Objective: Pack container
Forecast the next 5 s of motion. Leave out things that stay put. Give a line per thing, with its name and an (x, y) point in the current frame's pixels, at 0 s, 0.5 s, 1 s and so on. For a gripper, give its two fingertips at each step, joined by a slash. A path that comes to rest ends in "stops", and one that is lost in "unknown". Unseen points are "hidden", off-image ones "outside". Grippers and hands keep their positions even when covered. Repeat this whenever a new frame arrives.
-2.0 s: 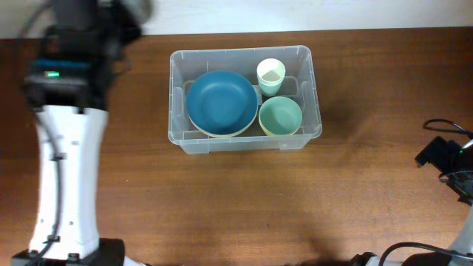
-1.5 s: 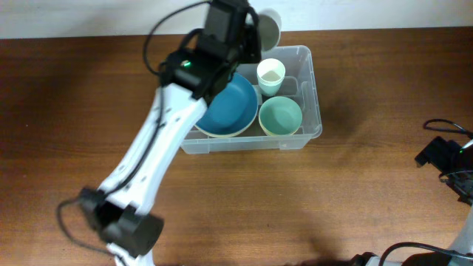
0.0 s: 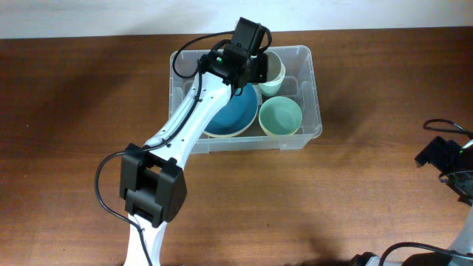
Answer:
robot's left gripper: (255, 65)/(255, 65) (255, 66)/(256, 66) (255, 70)/(255, 70) (250, 68)/(261, 69) (211, 55)/(247, 57) (98, 78)/(141, 63) (81, 105)/(128, 88) (91, 159)/(134, 140) (104, 184)/(143, 164) (109, 148)/(152, 142) (125, 130)/(168, 138)

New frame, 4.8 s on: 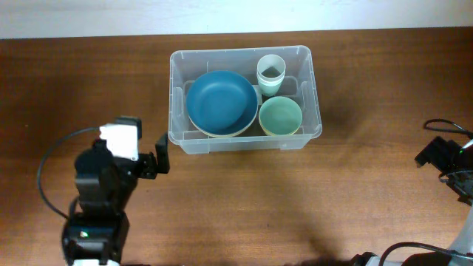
robot's left gripper: (124, 130)/(166, 135) (121, 140)/(166, 149) (122, 154)/(167, 163) (124, 157)/(169, 165) (133, 165)/(174, 173) stops
robot's right gripper: (421, 166)/(458, 197) (421, 166)/(458, 197) (421, 166)/(458, 197) (421, 166)/(458, 197) (421, 166)/(458, 197) (421, 166)/(458, 197) (421, 166)/(458, 197) (421, 166)/(458, 197) (421, 166)/(458, 197) (421, 165)/(458, 196) (431, 110)/(472, 138)

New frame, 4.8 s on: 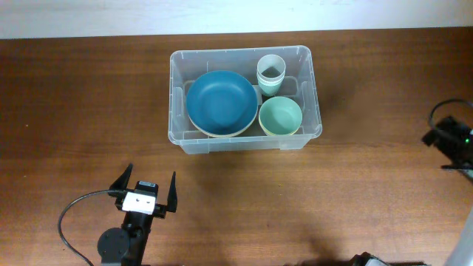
robot's right gripper: (431, 134)/(467, 165) (425, 97)/(472, 119) (370, 135)/(414, 139) (356, 151)/(400, 151) (359, 155)/(406, 154) (351, 158)/(395, 155) (337, 159)/(377, 156) (333, 162)/(371, 160) stops

